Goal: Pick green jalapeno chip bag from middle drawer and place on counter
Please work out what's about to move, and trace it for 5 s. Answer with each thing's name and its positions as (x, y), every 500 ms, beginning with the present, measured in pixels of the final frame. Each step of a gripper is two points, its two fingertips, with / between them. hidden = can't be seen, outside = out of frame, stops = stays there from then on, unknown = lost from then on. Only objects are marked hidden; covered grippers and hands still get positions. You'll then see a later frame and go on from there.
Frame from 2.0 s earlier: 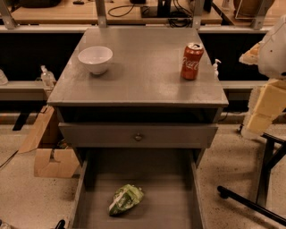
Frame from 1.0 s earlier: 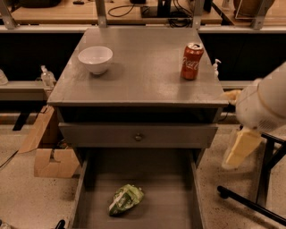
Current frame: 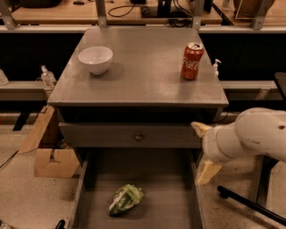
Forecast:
green jalapeno chip bag: (126, 199) (126, 199) (126, 199) (126, 199) (126, 199) (126, 200) (124, 203) (123, 203) (127, 201) (135, 192) (148, 171)
robot gripper with yellow fingers: (192, 123)/(200, 183) (173, 136)/(182, 192) (148, 151)/(161, 202) (133, 161)/(148, 209) (125, 171)/(142, 213) (121, 182)/(136, 213) (122, 195)/(128, 208) (122, 197)/(127, 206) (126, 196)/(130, 205) (135, 187)/(139, 196) (151, 166)/(155, 176)

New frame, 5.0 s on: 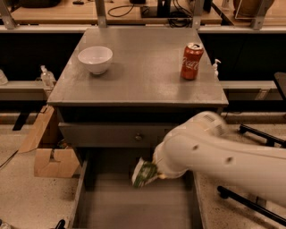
green jalapeno chip bag: (148, 171) (168, 145) (182, 120) (180, 114) (164, 82) (145, 48) (125, 27) (123, 19) (121, 17) (122, 21) (124, 28)
robot gripper with yellow fingers: (151, 166)/(155, 176) (173, 139)/(176, 151) (190, 112)/(194, 128) (187, 106)/(190, 122) (171, 72)/(176, 87) (150, 37)/(156, 52) (128, 15)/(135, 29) (127, 7)/(133, 21) (125, 6)/(132, 19) (124, 11)/(131, 23) (125, 19)/(131, 29)

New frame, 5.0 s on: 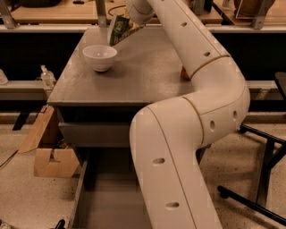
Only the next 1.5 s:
green jalapeno chip bag: (124, 28) (126, 18) (126, 15) (134, 36)
robot gripper with yellow fingers: (125, 19)/(131, 29) (127, 11)/(133, 21) (128, 8)/(133, 20) (132, 16)/(138, 31)

